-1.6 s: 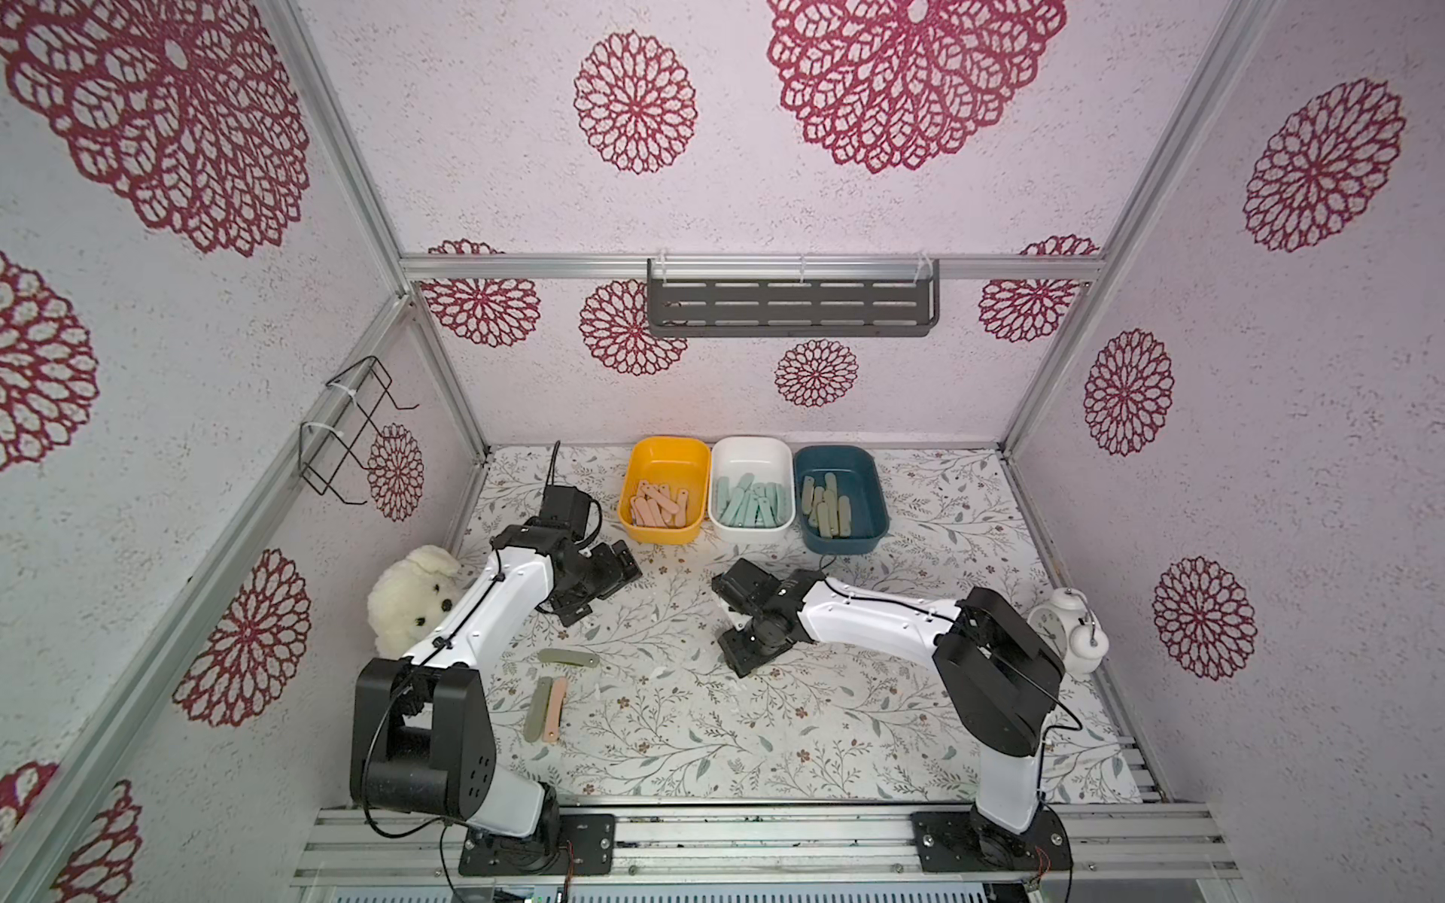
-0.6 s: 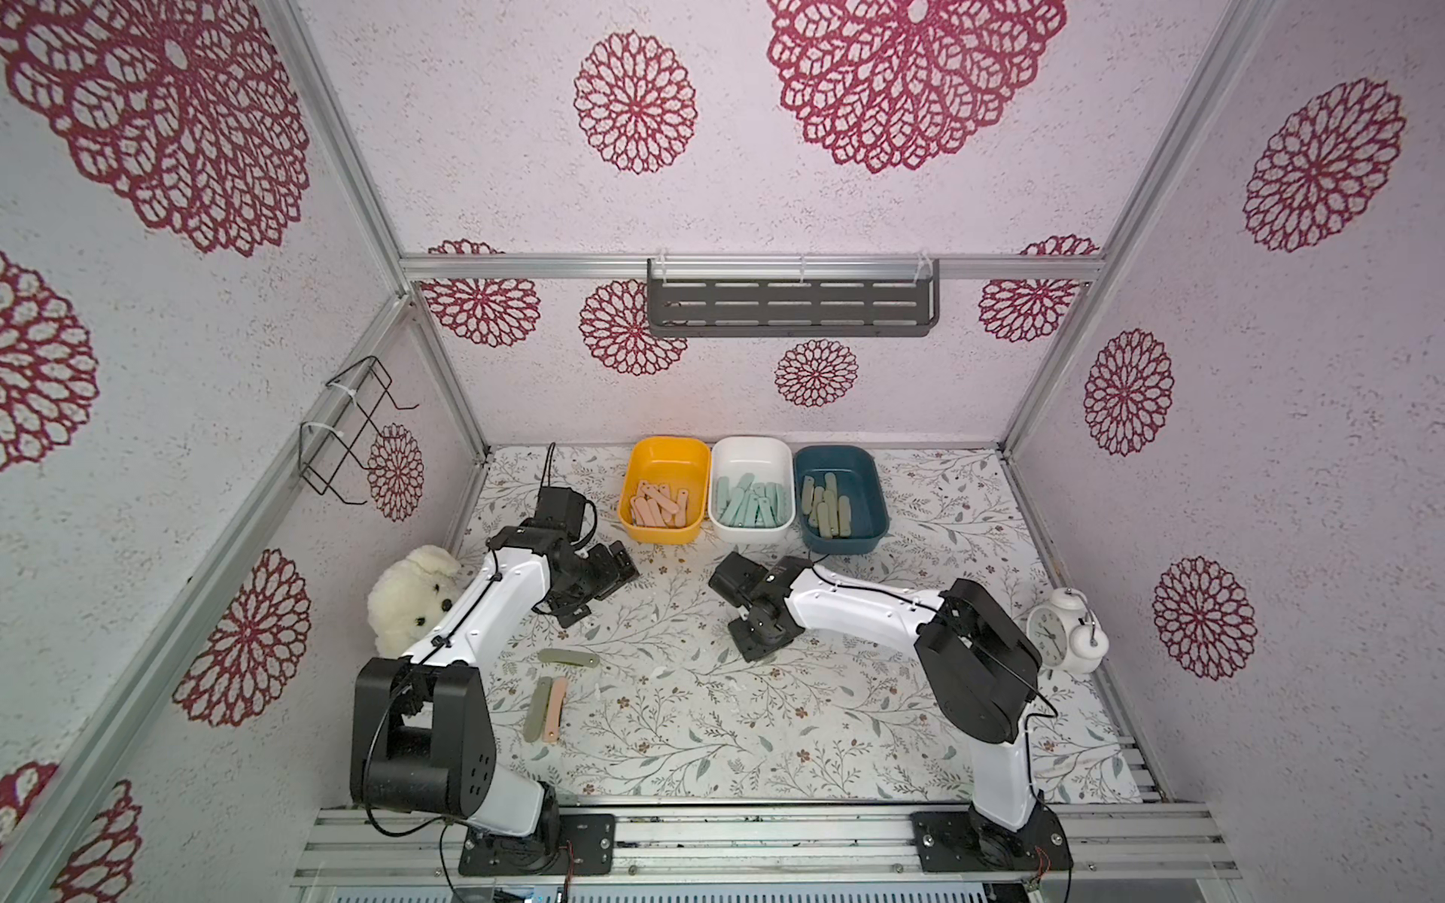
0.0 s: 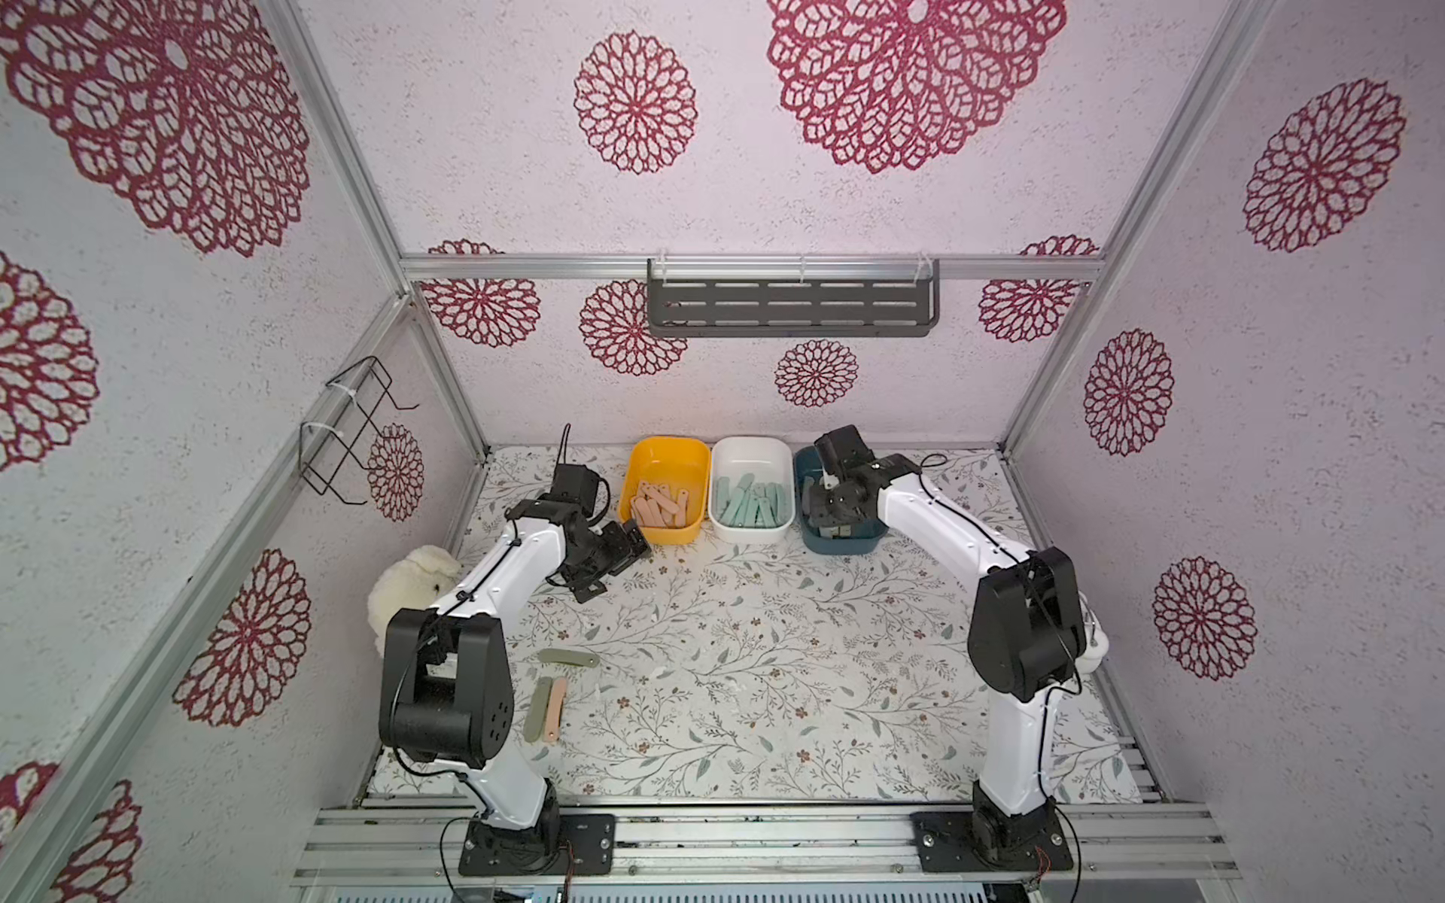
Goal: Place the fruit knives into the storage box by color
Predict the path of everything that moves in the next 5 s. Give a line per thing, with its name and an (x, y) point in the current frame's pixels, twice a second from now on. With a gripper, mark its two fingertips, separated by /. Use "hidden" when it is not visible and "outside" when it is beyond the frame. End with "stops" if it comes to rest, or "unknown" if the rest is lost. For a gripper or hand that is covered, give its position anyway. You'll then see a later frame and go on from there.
olive green folding knife: (569, 657) (569, 657) (569, 657) (569, 657) (569, 657) (621, 596) hidden hidden (820, 510) stops
left gripper: (587, 600)/(648, 549) (561, 636)/(620, 583) (536, 672)/(593, 618) (538, 672)/(585, 627) (549, 660)/(572, 638) (605, 592)/(621, 580) (731, 507)/(746, 496) (802, 488)/(816, 479) (806, 497)/(837, 473) (735, 519)/(774, 491) (648, 545)/(692, 515)
right gripper: (826, 521)/(842, 524) (802, 540)/(808, 526) (777, 558)/(774, 528) (765, 571)/(757, 537) (767, 572)/(758, 538) (815, 566)/(813, 530) (868, 588)/(870, 552) (882, 606)/(882, 572) (877, 608)/(877, 574) (783, 624)/(793, 606) (667, 645)/(690, 647)

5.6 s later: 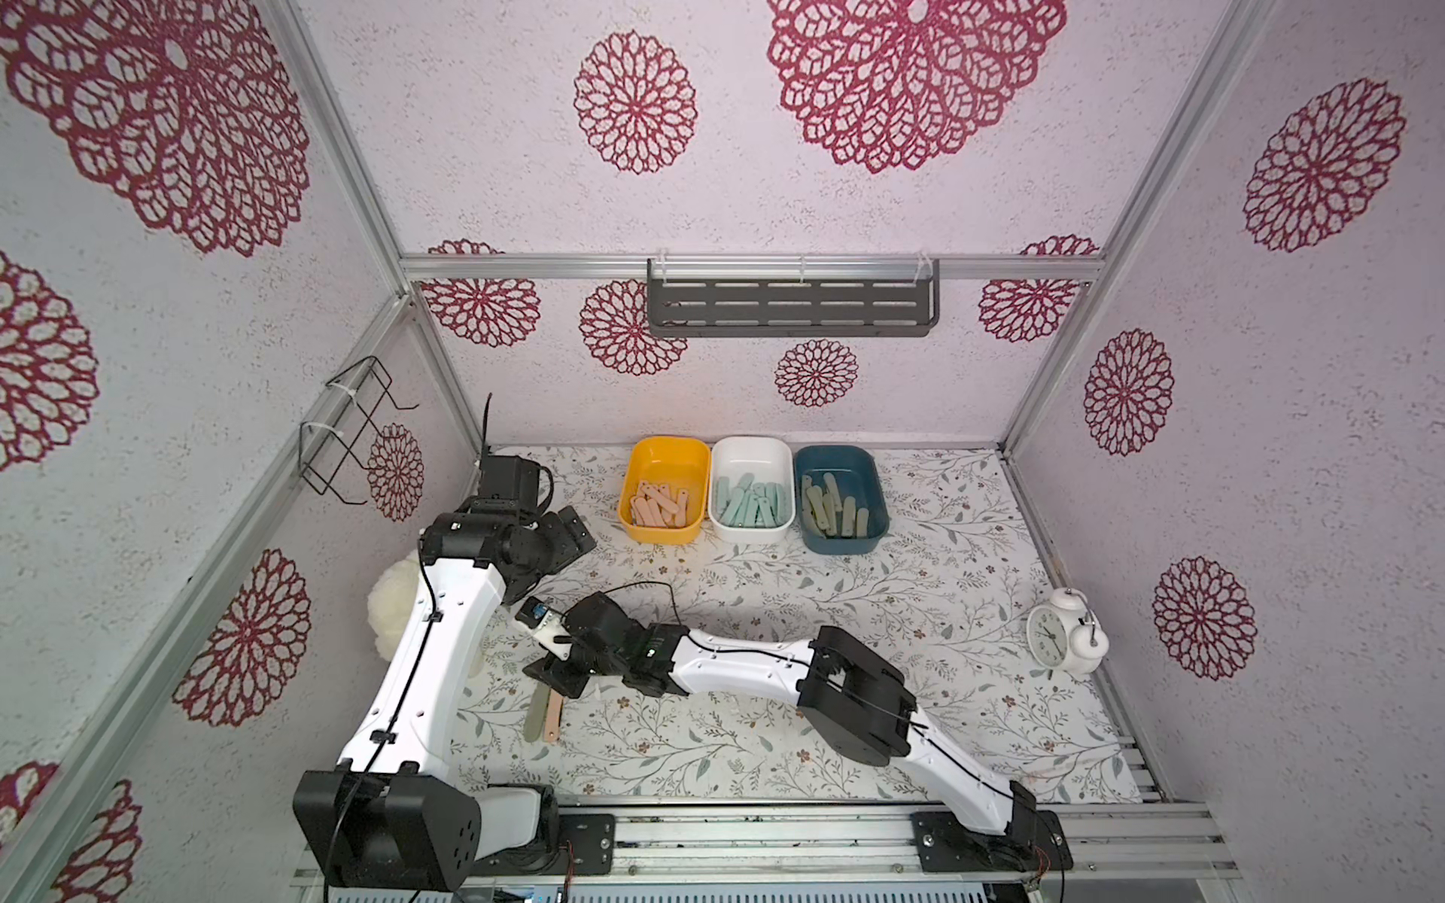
olive green folding knife: (537, 709) (537, 709) (537, 709) (544, 711) (548, 711) (551, 711) (570, 711) (586, 711) (590, 699) (597, 677) hidden
pink folding knife: (553, 709) (553, 709) (555, 709) (562, 711) (565, 712) (568, 713) (583, 718) (595, 722) (597, 720) stops
left gripper: (544, 576)/(594, 544) (524, 589)/(585, 549) (515, 605)/(589, 549) (513, 607)/(587, 551) (518, 660)/(584, 597) (524, 713)/(582, 644) (555, 720)/(612, 652) (595, 718)/(656, 651) (598, 717)/(663, 653) (581, 695)/(649, 637) (579, 683)/(649, 635)
right gripper: (528, 670)/(567, 695) (513, 673)/(549, 695) (531, 689)/(562, 707) (542, 680)/(574, 695) (600, 672)/(632, 693) (659, 665)/(691, 692) (691, 655)/(725, 685) (700, 644)/(736, 674) (702, 640)/(738, 668) stops

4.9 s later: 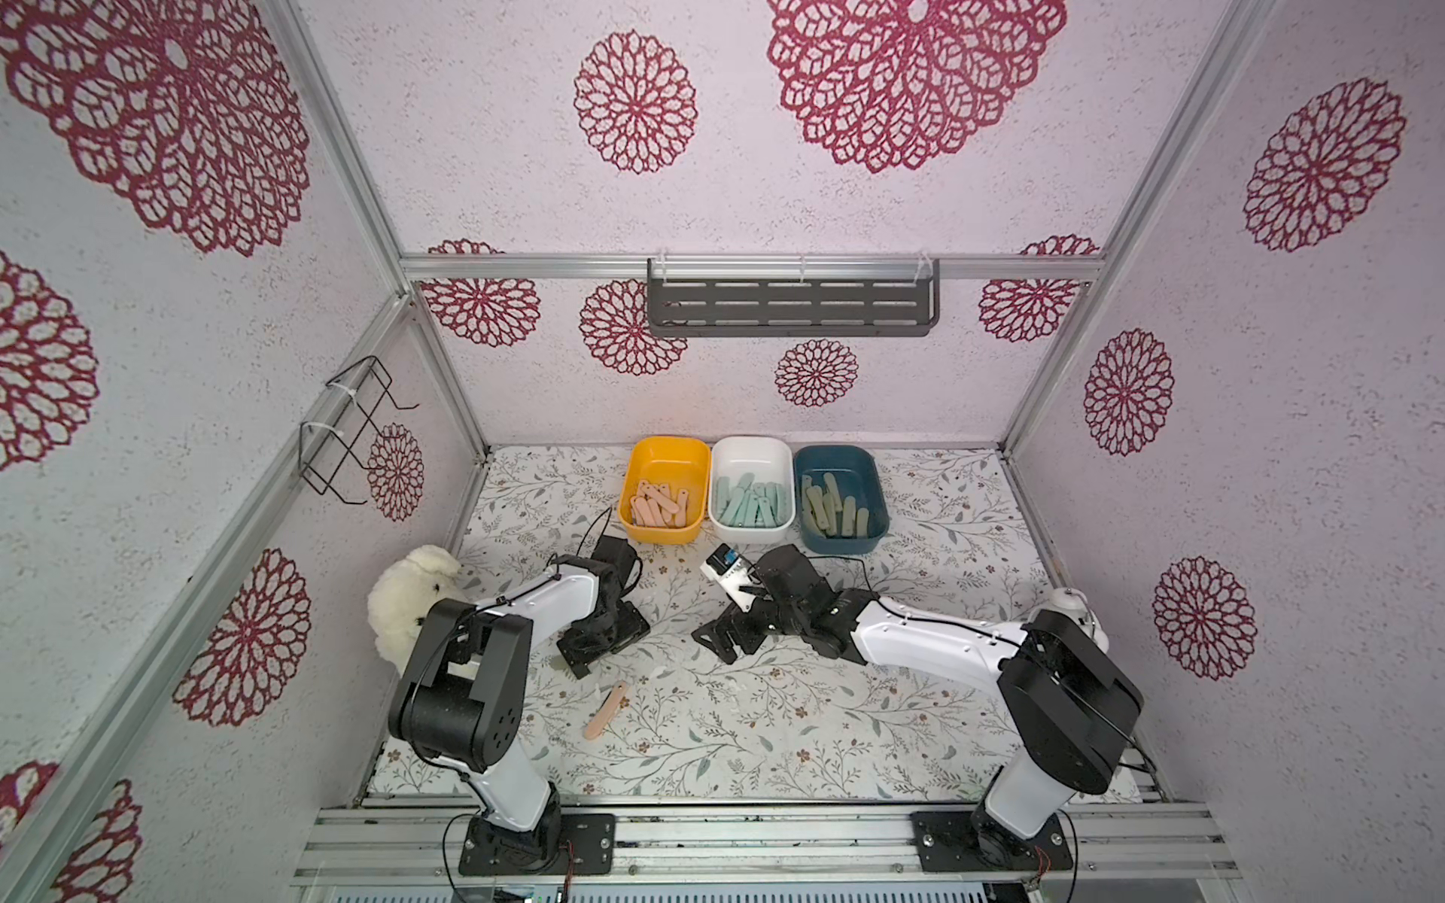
pink folding knife: (603, 713) (603, 713) (628, 722) (628, 722) (639, 614) hidden (671, 490) stops
left gripper: (578, 675)/(646, 625) (582, 716)/(662, 673) (598, 734)/(659, 702) (608, 729)/(648, 710) (628, 614)/(648, 605) (646, 494)/(666, 488) (604, 504)/(662, 482) (542, 526)/(618, 487) (534, 528)/(614, 485) stops
right gripper: (693, 634)/(729, 661) (695, 639)/(731, 664) (698, 639)/(734, 664) (699, 637)/(735, 664) (695, 600)/(731, 630) (707, 567)/(738, 596) (620, 612)/(654, 633) (547, 653)/(582, 664) (570, 663)/(598, 672) (574, 659)/(596, 666) (619, 673)/(637, 682)

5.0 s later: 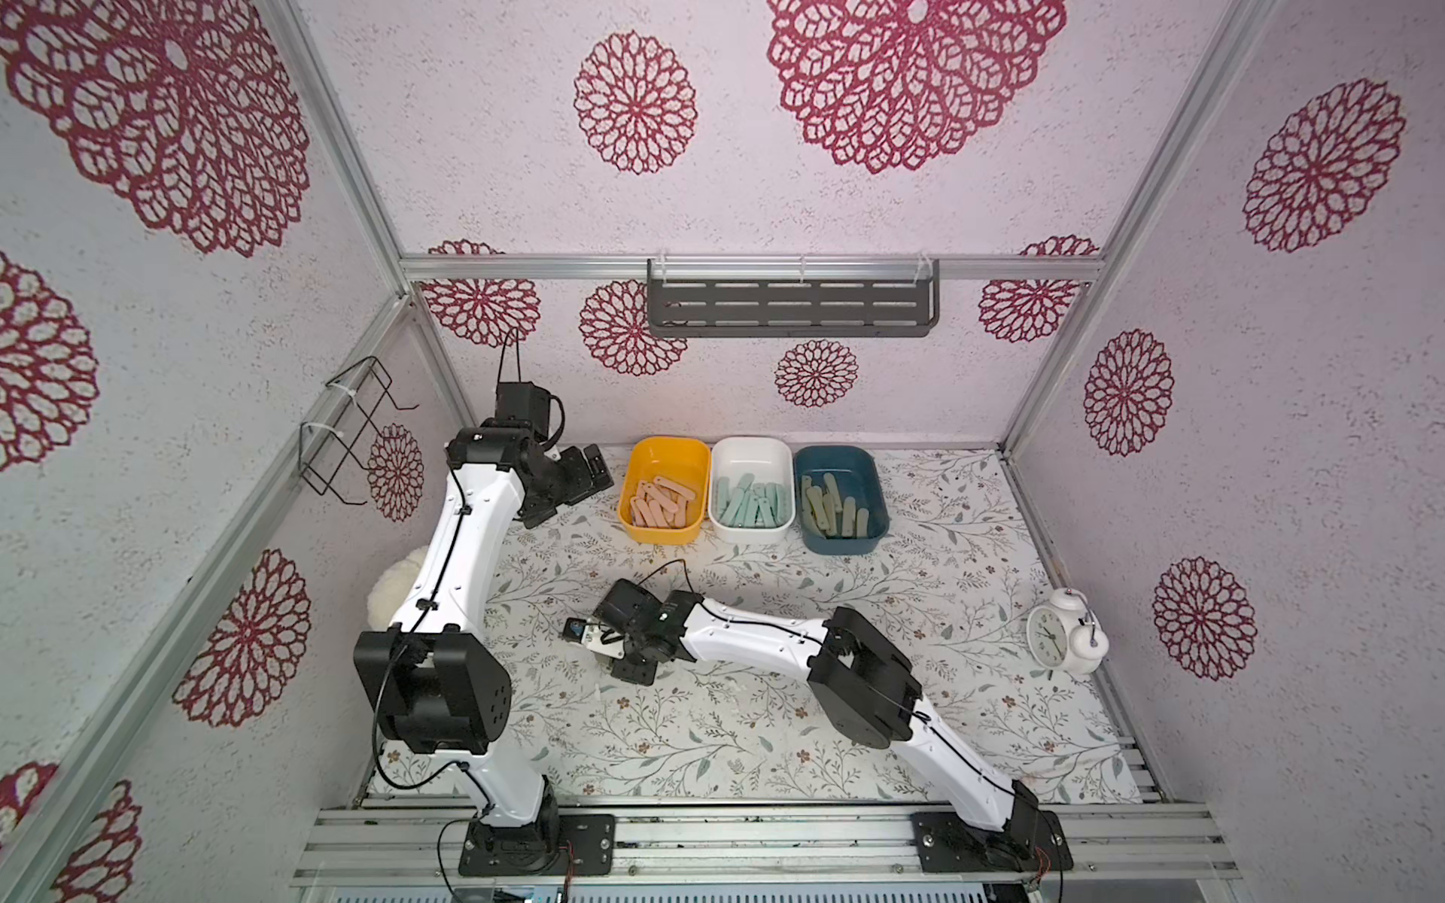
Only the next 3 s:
left gripper: (528, 526)/(610, 481) (531, 524)/(612, 479) (547, 522)/(626, 478) (559, 533)/(629, 498) (545, 574)/(592, 553) (539, 590)/(577, 576) (537, 596)/(571, 585)
right gripper: (619, 673)/(637, 682) (684, 625)/(702, 637) (755, 580)/(771, 591) (839, 537)/(851, 536) (881, 580)/(883, 548) (900, 606)/(902, 568) (908, 619)/(912, 580)

